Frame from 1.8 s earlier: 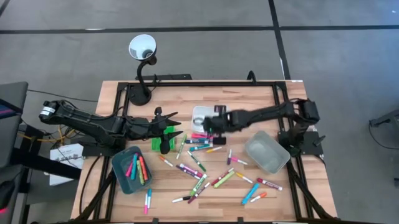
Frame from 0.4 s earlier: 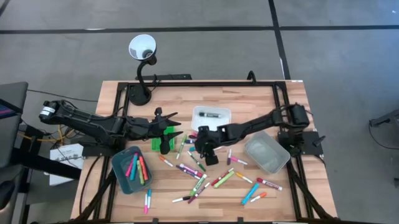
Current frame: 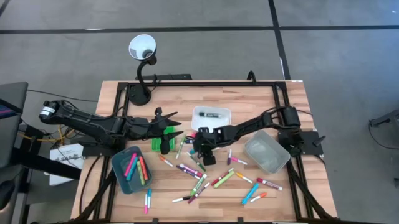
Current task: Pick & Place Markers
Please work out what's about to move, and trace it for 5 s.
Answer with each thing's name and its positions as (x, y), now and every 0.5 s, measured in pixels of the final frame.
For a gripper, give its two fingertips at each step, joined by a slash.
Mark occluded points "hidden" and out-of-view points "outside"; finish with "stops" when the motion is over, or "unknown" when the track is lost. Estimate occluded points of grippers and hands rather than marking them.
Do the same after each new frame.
teal dry-erase marker: (199, 148) (199, 145) (213, 120) (209, 118) (209, 118) (210, 118) (210, 117) (209, 116) stops
dark blue dry-erase marker: (197, 141) (197, 141) (197, 141) (197, 141) (197, 141) (197, 141) (197, 142) (199, 139) (210, 125) (213, 121) (210, 121)
robot's left gripper: (182, 124)/(183, 131) (182, 124)/(183, 131) (182, 124)/(183, 131) (182, 123)/(184, 131) (182, 123)/(183, 131) (182, 123)/(184, 131) (182, 123)/(184, 130) (182, 123)/(184, 130) (182, 124)/(184, 132) (191, 130)/(192, 137) (194, 137)/(196, 143)
robot's right gripper: (199, 153)/(198, 147) (198, 147)/(198, 145) (210, 124)/(210, 122) (206, 127)/(206, 123) (202, 137)/(202, 129) (193, 148)/(192, 142) (193, 145)/(193, 141) (195, 144)/(195, 142) (204, 125)/(204, 122) (205, 122)/(206, 119) (205, 124)/(206, 117)

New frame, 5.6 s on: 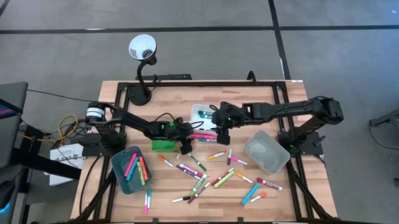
pink highlighter: (203, 136) (203, 137) (189, 142) (150, 164) (138, 166) (135, 163) (131, 159) stops
thin dark green marker: (196, 161) (196, 161) (196, 161) (196, 161) (196, 161) (196, 161) (196, 161) (196, 161) hidden (196, 150) (194, 146)
robot's left gripper: (192, 133)/(194, 139) (194, 138)/(194, 141) (184, 144)/(184, 147) (134, 167)/(134, 170) (122, 169)/(124, 172) (124, 166)/(128, 172) (155, 145)/(157, 151) (176, 134)/(178, 141) stops
robot's right gripper: (211, 129)/(212, 123) (211, 130)/(212, 125) (212, 132)/(213, 126) (212, 133)/(212, 128) (212, 133)/(212, 128) (212, 134)/(212, 128) (211, 151)/(211, 144) (194, 167)/(194, 159) (192, 173)/(192, 166) (193, 171)/(193, 167) (197, 153)/(197, 150)

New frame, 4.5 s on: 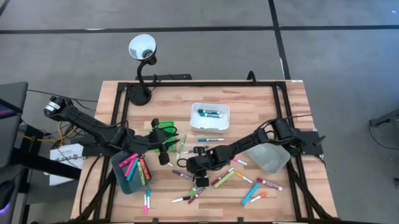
magenta dry-erase marker: hidden hidden (213, 114) (211, 116) (209, 122) (209, 126) stops
light green highlighter: (224, 179) (224, 179) (224, 179) (224, 179) (224, 179) (225, 179) (226, 179) (226, 178) (222, 165) (215, 137) (202, 134)
thin purple marker: (185, 175) (186, 172) (188, 169) (191, 165) (193, 161) (196, 157) stops
short yellow-capped marker: (244, 177) (244, 177) (244, 177) (244, 177) (244, 177) (244, 177) (244, 177) (244, 178) (249, 184) stops
robot's left gripper: (179, 135)/(180, 139) (179, 135)/(180, 139) (179, 134)/(181, 138) (180, 128)/(181, 132) (179, 128)/(181, 132) (179, 128)/(181, 132) (180, 128)/(181, 132) (180, 128)/(182, 132) (181, 130)/(183, 135) (197, 129)/(199, 136) (201, 130)/(202, 140)
robot's right gripper: (193, 171)/(193, 167) (197, 153)/(197, 150) (203, 117)/(203, 114) (201, 115)/(202, 112) (203, 125)/(204, 117) (225, 180)/(221, 173) (224, 186)/(221, 179) (223, 185)/(221, 182) (218, 171)/(216, 168) (206, 138)/(205, 135) (192, 138)/(192, 135)

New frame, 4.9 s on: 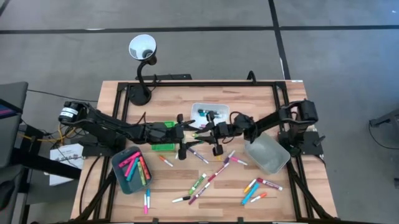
light green highlighter: (203, 134) (198, 134) (182, 140) (152, 150) (135, 164) (131, 165) stops
green dry-erase marker: (198, 185) (198, 185) (198, 185) (198, 185) (198, 185) (198, 185) (198, 185) (198, 185) (198, 184) (197, 180) (206, 138)
robot's left gripper: (201, 130)/(202, 141) (201, 135)/(201, 138) (193, 135)/(194, 138) (151, 156)/(151, 158) (131, 168)/(133, 170) (129, 167)/(133, 171) (147, 157)/(150, 162) (173, 133)/(174, 141) (173, 123)/(176, 129) stops
robot's right gripper: (194, 138)/(193, 134) (191, 138)/(190, 134) (191, 143)/(188, 131) (196, 134)/(194, 121) (195, 134)/(193, 122) (195, 135)/(193, 122) (199, 138)/(197, 126) (205, 173)/(199, 163) (202, 186)/(196, 177) (199, 179)/(198, 177) (205, 139)/(204, 135)

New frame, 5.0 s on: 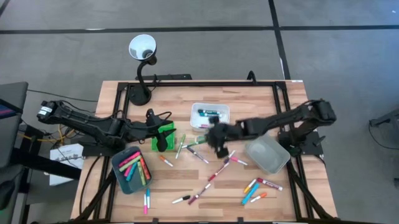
green dry-erase marker: (206, 138) (211, 119) (211, 118) (211, 118) (211, 118) (211, 118) (211, 118) (211, 118) (211, 118) (211, 118) hidden
maroon dry-erase marker: (269, 184) (269, 184) (269, 184) (269, 184) (269, 184) (269, 184) hidden hidden (218, 116) (212, 114) (204, 122)
robot's right gripper: (205, 139)/(204, 135) (214, 121)/(214, 118) (214, 123)/(213, 117) (244, 166)/(242, 160) (271, 190)/(274, 185) (273, 189)/(276, 182) (273, 186)/(274, 184) (247, 156)/(249, 153) (217, 119)/(218, 117) (213, 119)/(213, 116) (209, 122)/(211, 114)

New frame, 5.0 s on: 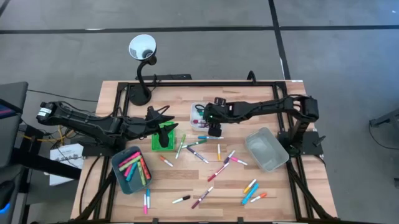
thin purple marker: (198, 155) (198, 155) (198, 155) (198, 155) (198, 155) (202, 149) (204, 144) (212, 140) (225, 134) (238, 128) (259, 149)
robot's left gripper: (175, 117)/(178, 124) (180, 133)/(181, 141) (196, 148)/(195, 155) (195, 152)/(194, 157) (194, 155)/(194, 156) (198, 147)/(198, 148) (197, 143)/(197, 145) (197, 141)/(197, 143) (198, 139)/(198, 143) (198, 130)/(199, 137) (195, 128)/(196, 135)
robot's right gripper: (209, 122)/(211, 114) (221, 129)/(222, 121) (219, 136)/(220, 131) (217, 135)/(218, 129) (217, 134)/(218, 129) (212, 146)/(212, 140) (203, 147)/(203, 138) (203, 142)/(203, 140) (207, 140)/(207, 139) (242, 133)/(243, 131) (264, 152)/(264, 150)

